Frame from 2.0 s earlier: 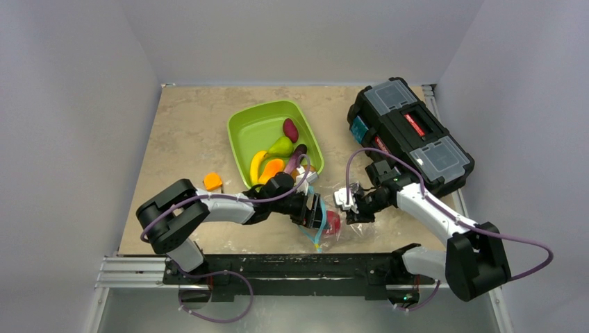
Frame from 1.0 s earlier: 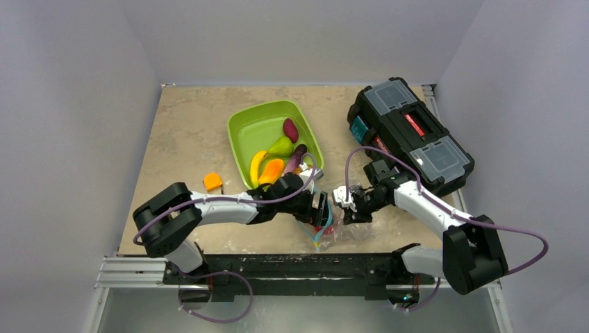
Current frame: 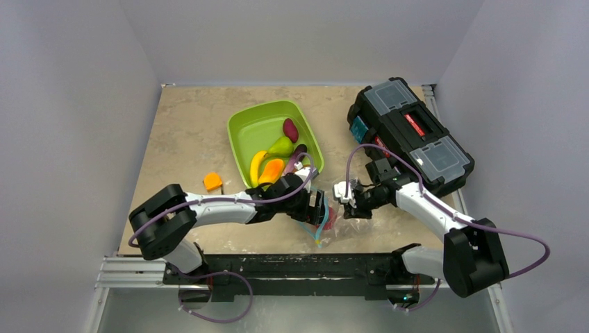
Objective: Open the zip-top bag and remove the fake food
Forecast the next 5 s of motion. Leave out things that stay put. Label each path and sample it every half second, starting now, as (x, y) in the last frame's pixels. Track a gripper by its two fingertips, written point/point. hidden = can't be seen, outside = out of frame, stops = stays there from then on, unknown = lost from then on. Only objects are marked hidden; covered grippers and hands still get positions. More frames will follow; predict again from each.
red fake tomato: (326, 219) (322, 218) (319, 217) (316, 215) (313, 214) (315, 215) (312, 212) (301, 202) (273, 169) (263, 148) (254, 137)
robot's left gripper: (311, 214)/(328, 220) (315, 213)/(332, 219) (314, 213)/(331, 219) (305, 211)/(322, 216) (307, 208)/(324, 214) (309, 212)/(325, 218) (303, 209)/(318, 215) (286, 200)/(301, 206) (263, 168)/(279, 170) (253, 148)/(270, 148) (241, 139)/(265, 138)

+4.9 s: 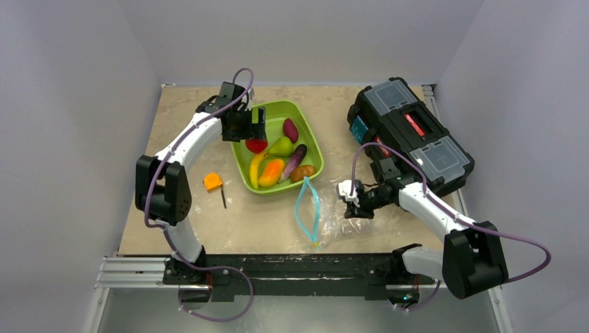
red fake tomato: (256, 143) (252, 125) (255, 132) stops
robot's left gripper: (242, 140)/(266, 139) (248, 160)/(266, 156) (278, 206)/(287, 206) (298, 213)/(305, 213) (307, 214)/(314, 214) (310, 214)/(320, 214) (315, 211)/(320, 211) stops
robot's right gripper: (345, 217)/(345, 217) (346, 218)/(346, 218) (350, 210)/(348, 198) (360, 195)/(360, 184) (360, 194)/(359, 185) (352, 208)/(352, 205) (352, 205)/(350, 196) (356, 203)/(354, 191) (363, 202)/(362, 188) (368, 206)/(366, 192) (366, 206)/(364, 198)

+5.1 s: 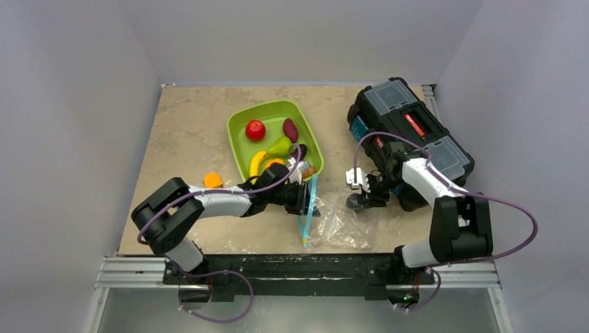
dark round fake plum: (354, 202) (339, 211) (344, 211) (338, 212) (335, 209) (331, 209) (326, 210) (324, 210) stops
robot's left gripper: (318, 214)/(320, 215) (319, 213)/(328, 215) (318, 213)/(328, 215) (322, 211)/(330, 213) (322, 215)/(332, 217) (322, 216)/(334, 218) (321, 216)/(335, 219) (319, 213)/(335, 217) (320, 212)/(332, 214) (317, 209)/(330, 213) (315, 207)/(327, 211)
robot's right gripper: (366, 206)/(364, 198) (354, 211)/(354, 210) (353, 211)/(350, 199) (350, 212)/(348, 206) (344, 210)/(344, 210) (339, 210)/(339, 210) stops

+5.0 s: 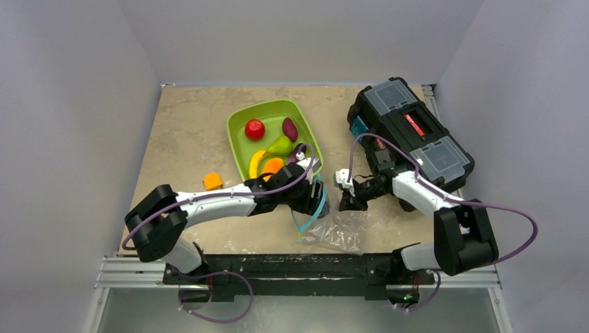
clear zip-top bag with blue seal: (329, 220) (330, 218) (330, 217) (329, 217) (329, 217) (329, 217) (329, 216) (330, 216) (330, 215) (337, 207) (347, 197)
dark round fake plum: (321, 208) (315, 204) (306, 200) (292, 188) (275, 170) (263, 158) (252, 147) (247, 143) (243, 140) stops
robot's left gripper: (314, 207)/(326, 211) (311, 204)/(323, 209) (299, 199)/(312, 204) (283, 184)/(295, 188) (268, 170)/(280, 172) (255, 159)/(268, 158) (245, 148)/(259, 147) (237, 143)/(259, 142) (222, 135)/(248, 133) (215, 164)/(240, 160) (222, 180)/(244, 176)
robot's right gripper: (338, 210)/(338, 210) (340, 208)/(340, 208) (342, 208)/(342, 208) (343, 208)/(343, 208) (343, 208)/(343, 208) (344, 208)/(344, 208) (344, 207)/(344, 207) (344, 207)/(344, 207) (346, 205)/(346, 205) (354, 199)/(354, 199) (365, 191)/(365, 191)

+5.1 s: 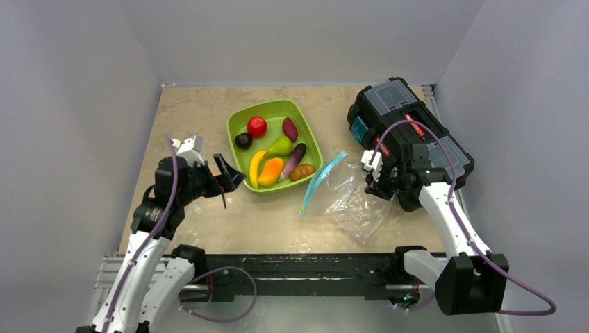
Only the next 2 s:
robot's left gripper: (222, 180)/(244, 175) (222, 180)/(243, 177) (202, 173)/(227, 173) stops
robot's right gripper: (365, 191)/(365, 191) (373, 178)/(383, 163) (387, 144)/(411, 126) (397, 128)/(428, 116) (403, 119)/(437, 113)

